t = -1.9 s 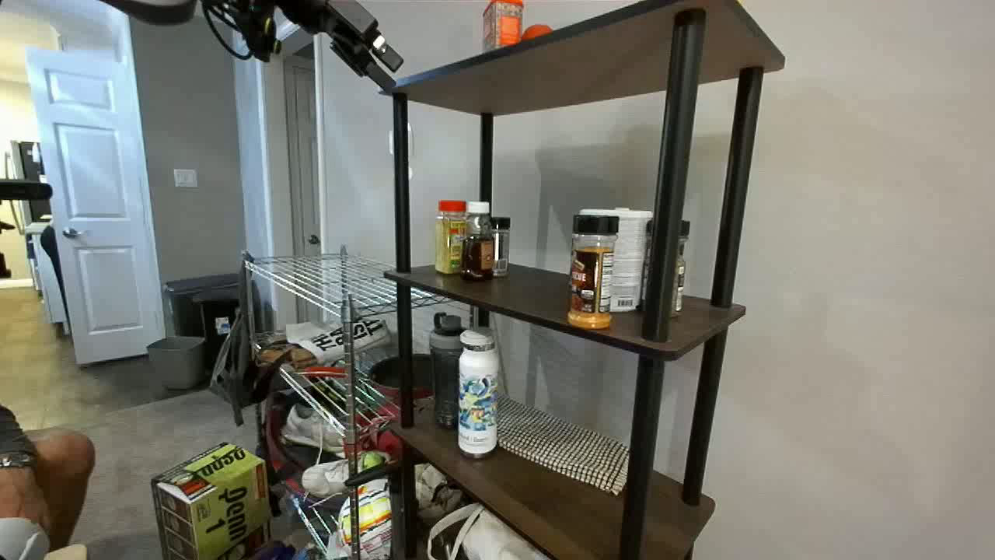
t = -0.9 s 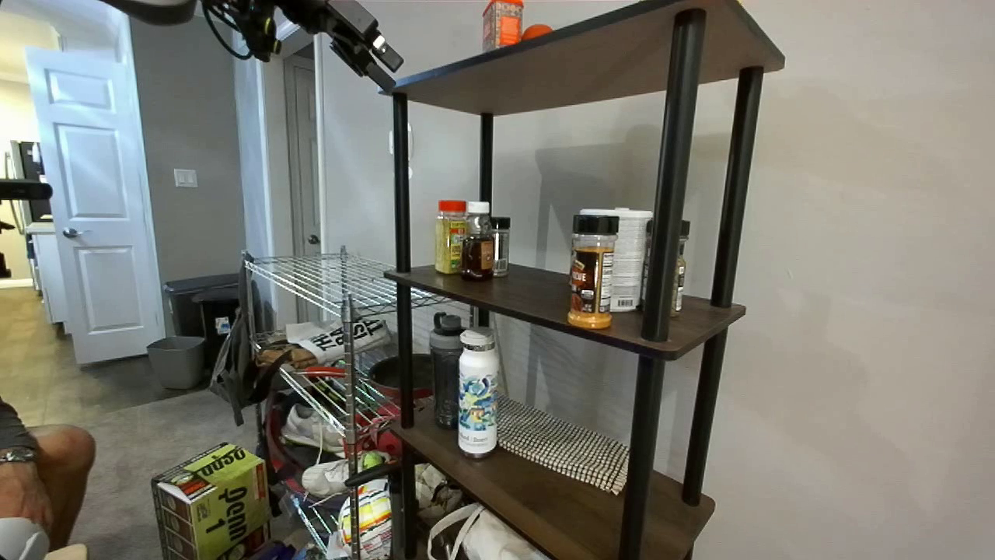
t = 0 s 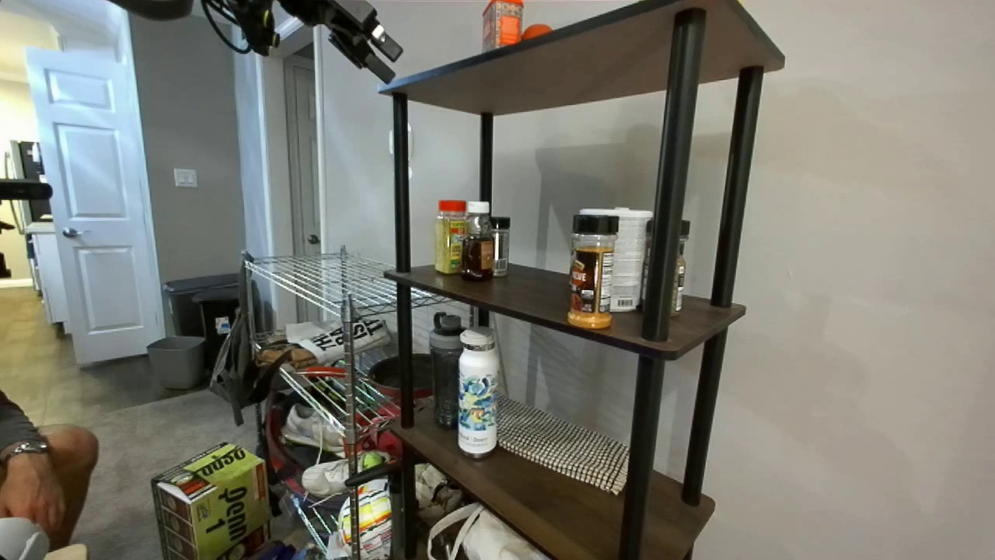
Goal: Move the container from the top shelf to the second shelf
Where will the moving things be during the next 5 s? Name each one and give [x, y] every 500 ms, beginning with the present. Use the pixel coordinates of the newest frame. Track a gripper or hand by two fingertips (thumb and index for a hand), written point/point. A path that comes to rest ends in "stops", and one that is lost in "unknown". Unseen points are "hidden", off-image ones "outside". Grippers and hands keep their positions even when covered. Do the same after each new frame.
seated person's hand: [28, 518]/[53, 527] [29, 518]/[53, 527] [40, 512]/[76, 524] [54, 500]/[85, 514] [87, 480]/[105, 497] [92, 478]/[106, 496] [100, 476]/[117, 491] stops
gripper: [400, 56]/[394, 77] outside outside outside/[455, 27] [469, 21]/[459, 47] [486, 20]/[475, 46] [506, 8]/[493, 34] [517, 23]/[502, 46] [516, 18]/[502, 41] [514, 11]/[500, 34] [512, 9]/[501, 27]

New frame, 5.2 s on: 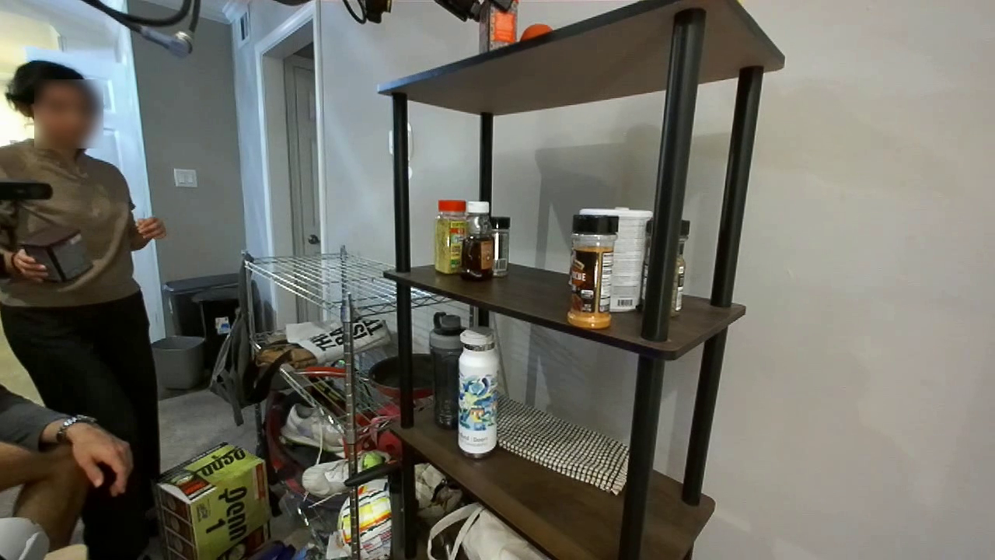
spice jar with orange label: [497, 23] [474, 6] hidden hidden hidden [359, 28] [350, 58] [342, 108] [371, 133] [401, 156] [430, 166]
small gray container with dark red lid: [58, 255] [138, 255] [140, 239] [137, 222] [130, 217] [122, 212] [120, 211] [124, 212] [131, 215] stops
seated person's hand: [98, 484]/[117, 493] [94, 485]/[114, 495] [85, 490]/[106, 499] [77, 494]/[98, 504] stops
standing person's left hand (as seen in image): [28, 252]/[45, 269] [109, 253]/[127, 271] [122, 238]/[137, 246] [129, 221]/[143, 220] [123, 215]/[137, 215] [117, 209]/[130, 212] [115, 207]/[129, 211] [119, 210]/[133, 212] [123, 215]/[137, 217] stops
standing person's right hand (as seen in image): [140, 221]/[141, 227] [160, 231]/[162, 239] [159, 217]/[160, 220] [156, 202]/[157, 199] [141, 198]/[139, 197] [125, 194]/[119, 196] [120, 191]/[112, 197] [126, 190]/[119, 198] [141, 198]/[137, 203] [152, 203]/[152, 206] [152, 198]/[149, 203]
gripper: [511, 5]/[499, 23] outside outside outside outside outside/[387, 4] [349, 25]/[351, 42] [352, 89]/[357, 102] [383, 112]/[390, 126] [409, 133]/[417, 146] [440, 144]/[444, 151]

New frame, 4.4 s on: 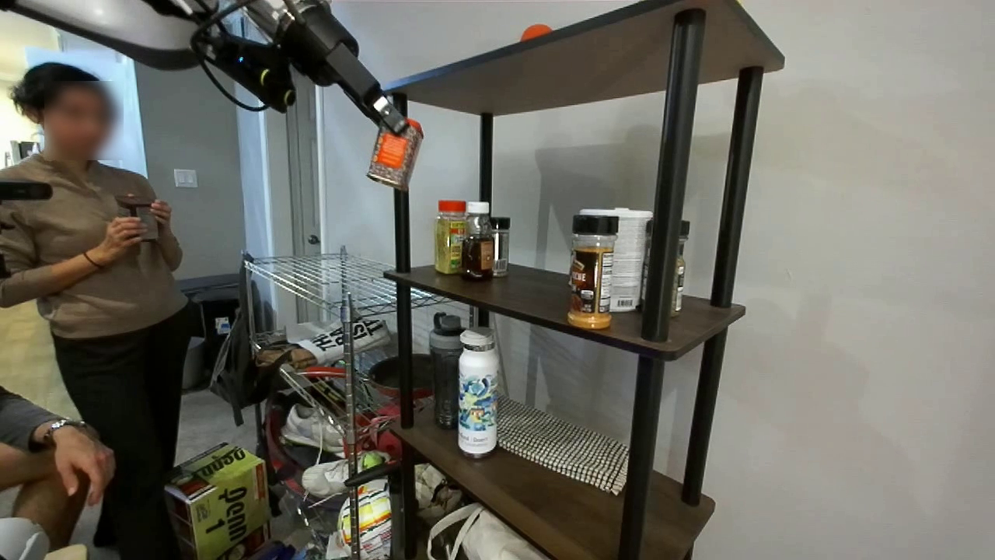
spice jar with orange label: [395, 154] [424, 164] [454, 174] [465, 185] [474, 199] [482, 219] [489, 236] [492, 246] [501, 251] [511, 252] [513, 256]
small gray container with dark red lid: [137, 218] [138, 217] [138, 216] [135, 216] [133, 216] [131, 215] [119, 214] [84, 211] [41, 213] hidden hidden
standing person's left hand (as seen in image): [126, 219]/[140, 221] [128, 218]/[142, 219] [129, 216]/[145, 218] [126, 216]/[141, 217] [124, 216]/[138, 216] [122, 215]/[136, 216] [111, 214]/[125, 216] [72, 213]/[86, 216] [40, 211]/[54, 214] outside outside
standing person's right hand (as seen in image): [152, 204]/[152, 207] [152, 199]/[149, 204] [152, 194]/[146, 201] [148, 194]/[142, 200] [144, 194]/[138, 199] [140, 193]/[135, 198] [128, 194]/[123, 199] [95, 197]/[88, 202] [52, 227]/[54, 242] outside outside
gripper: [405, 129]/[412, 143] [433, 140]/[437, 149] [461, 154]/[465, 158] [476, 158]/[481, 161] [477, 183]/[482, 182] [489, 202]/[493, 201] [496, 221]/[500, 219] [499, 233]/[501, 231] [510, 237]/[511, 235] [520, 236]/[520, 234] [526, 234]/[525, 232]

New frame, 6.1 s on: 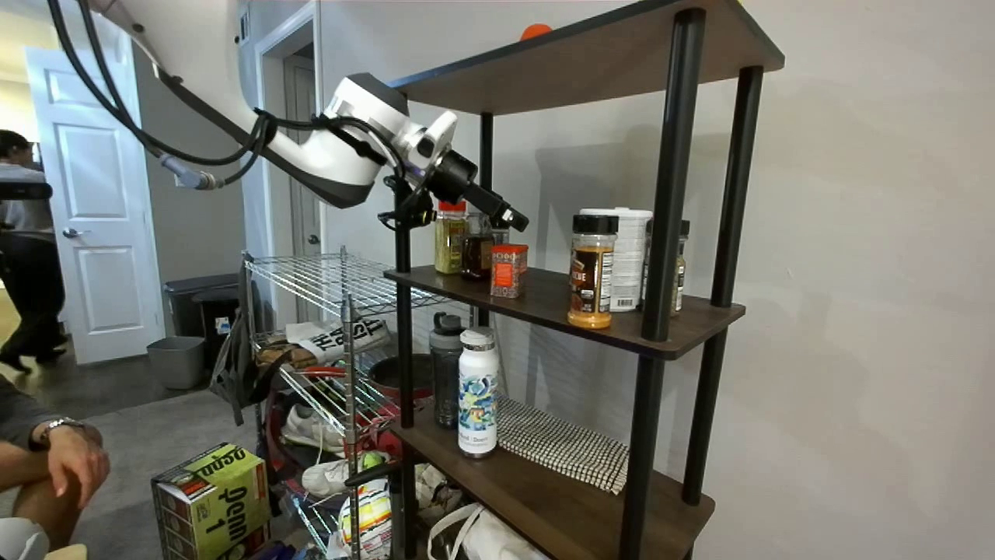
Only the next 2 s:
gripper: [527, 226]/[527, 223] [525, 212]/[525, 210] [505, 211]/[508, 209] [472, 182]/[483, 183] [406, 168]/[425, 169]

